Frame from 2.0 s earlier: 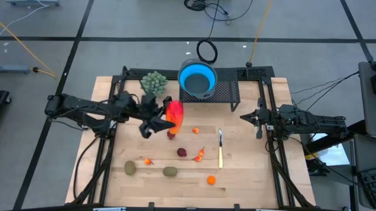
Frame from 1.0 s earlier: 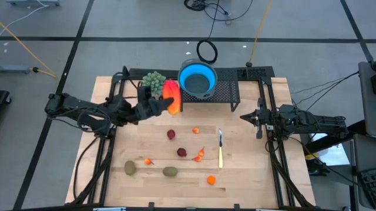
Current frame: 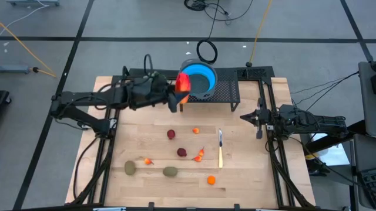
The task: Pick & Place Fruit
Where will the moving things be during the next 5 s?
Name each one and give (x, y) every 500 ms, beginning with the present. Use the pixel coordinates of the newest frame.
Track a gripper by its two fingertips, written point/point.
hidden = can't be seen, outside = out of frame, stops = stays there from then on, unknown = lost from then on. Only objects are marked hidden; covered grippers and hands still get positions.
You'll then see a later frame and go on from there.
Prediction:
red-orange mango: (183, 88) (194, 72) (200, 65) (200, 69) (200, 72) (199, 73) (199, 74) (199, 74) (199, 81) stops
robot's left gripper: (185, 85)/(189, 90) (194, 67)/(200, 74) (199, 65)/(205, 72) (198, 73)/(204, 80) (197, 75)/(203, 81) (197, 74)/(203, 81) (197, 75)/(203, 81) (197, 75)/(202, 82) (196, 75)/(202, 83) (197, 69)/(203, 77) (192, 90)/(195, 97)

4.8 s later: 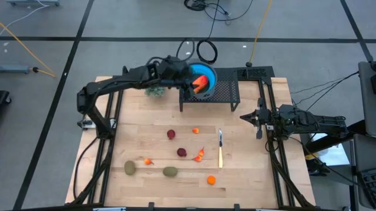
robot's left gripper: (194, 78)/(199, 86) (189, 109)/(191, 114) (186, 137)/(187, 138) (184, 164)/(184, 165) (172, 167)/(172, 168) (168, 166)/(169, 175) (166, 165)/(169, 178) (169, 165)/(172, 179) (170, 167)/(171, 176) (169, 164)/(171, 173) (176, 138)/(179, 147)

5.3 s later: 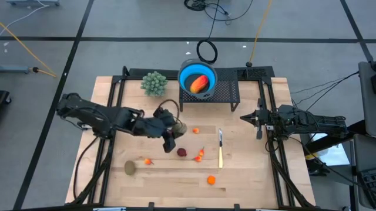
brown-green kiwi: (180, 129) (188, 129) (180, 139) (179, 133) (183, 104) (184, 97) (185, 91) (191, 80) (199, 69) stops
robot's left gripper: (180, 124)/(184, 133) (194, 124)/(193, 136) (184, 135)/(176, 150) (187, 128)/(180, 142) (187, 95)/(185, 104) (192, 105)/(195, 113) (186, 90)/(191, 97) (187, 70)/(192, 76) (198, 63)/(202, 70) (199, 64)/(203, 71) (197, 68)/(201, 75)

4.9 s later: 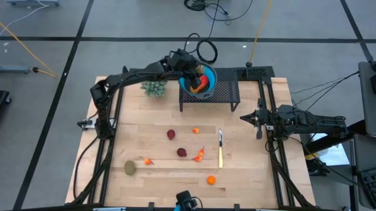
robot's left gripper: (198, 68)/(202, 74) (195, 67)/(200, 74) (195, 68)/(199, 74) (196, 69)/(200, 75) (194, 65)/(199, 74) (190, 69)/(195, 78) (170, 101)/(175, 106) (156, 123)/(160, 125) (143, 141)/(144, 142) (134, 155)/(134, 155) (125, 162)/(125, 162)

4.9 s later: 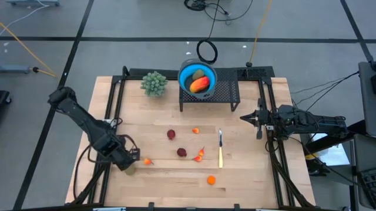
brown-green kiwi: (130, 168) (130, 168) (130, 168) hidden hidden hidden hidden (145, 156) (154, 149) (161, 141) (163, 136)
robot's left gripper: (125, 162)/(125, 162) (121, 161)/(128, 160) (120, 164)/(134, 162) (120, 166)/(134, 166) (121, 167)/(135, 166) (124, 167)/(133, 166) (126, 166)/(135, 165) (137, 161)/(144, 159) (158, 144)/(161, 145) (170, 134)/(171, 140) (170, 128)/(166, 139)

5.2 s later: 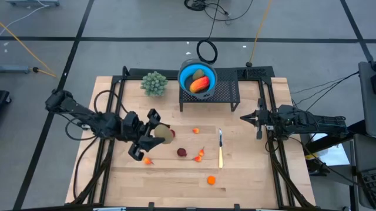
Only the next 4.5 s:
brown-green kiwi: (164, 134) (160, 133) (158, 118) (161, 102) (174, 100) (181, 85) (189, 75) (193, 70) (192, 74) (192, 74)
robot's left gripper: (170, 128)/(165, 139) (166, 131)/(160, 144) (161, 105)/(158, 114) (168, 97)/(167, 100) (177, 96)/(179, 97) (182, 78)/(188, 81) (192, 67)/(198, 71) (193, 68)/(199, 72) (191, 71)/(197, 75) (191, 71)/(197, 76)

